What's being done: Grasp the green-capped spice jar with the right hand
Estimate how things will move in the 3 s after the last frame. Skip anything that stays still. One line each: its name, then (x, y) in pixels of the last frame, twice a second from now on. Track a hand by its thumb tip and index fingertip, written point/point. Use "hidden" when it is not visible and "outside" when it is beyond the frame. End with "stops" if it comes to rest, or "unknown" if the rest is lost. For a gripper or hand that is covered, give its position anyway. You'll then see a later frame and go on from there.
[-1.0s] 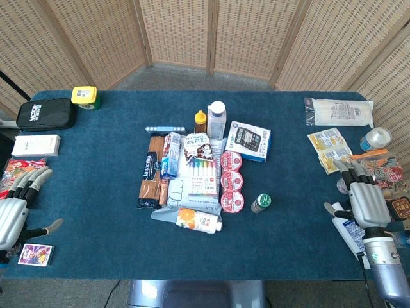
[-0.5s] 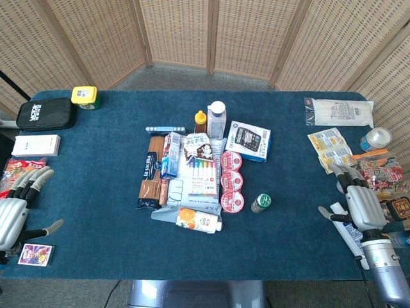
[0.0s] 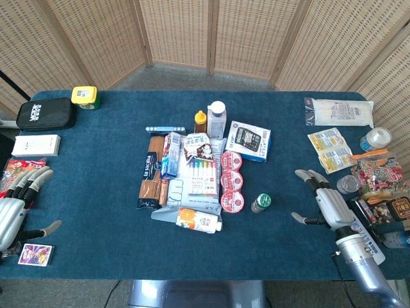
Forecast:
green-capped spice jar: (261, 203) (261, 203) (261, 203) (259, 203) (268, 200) (279, 183) (284, 169)
left robot hand: (61, 221)/(53, 171) (55, 223)/(45, 172) (52, 222)/(42, 172) (46, 223)/(33, 173) (37, 226)/(20, 176) (41, 227)/(25, 177) (44, 228)/(30, 178)
right robot hand: (292, 214)/(296, 171) (267, 218)/(266, 177) (256, 219)/(254, 179) (250, 217)/(248, 176) (252, 205)/(260, 196) (260, 187)/(270, 180) (263, 172)/(274, 165)

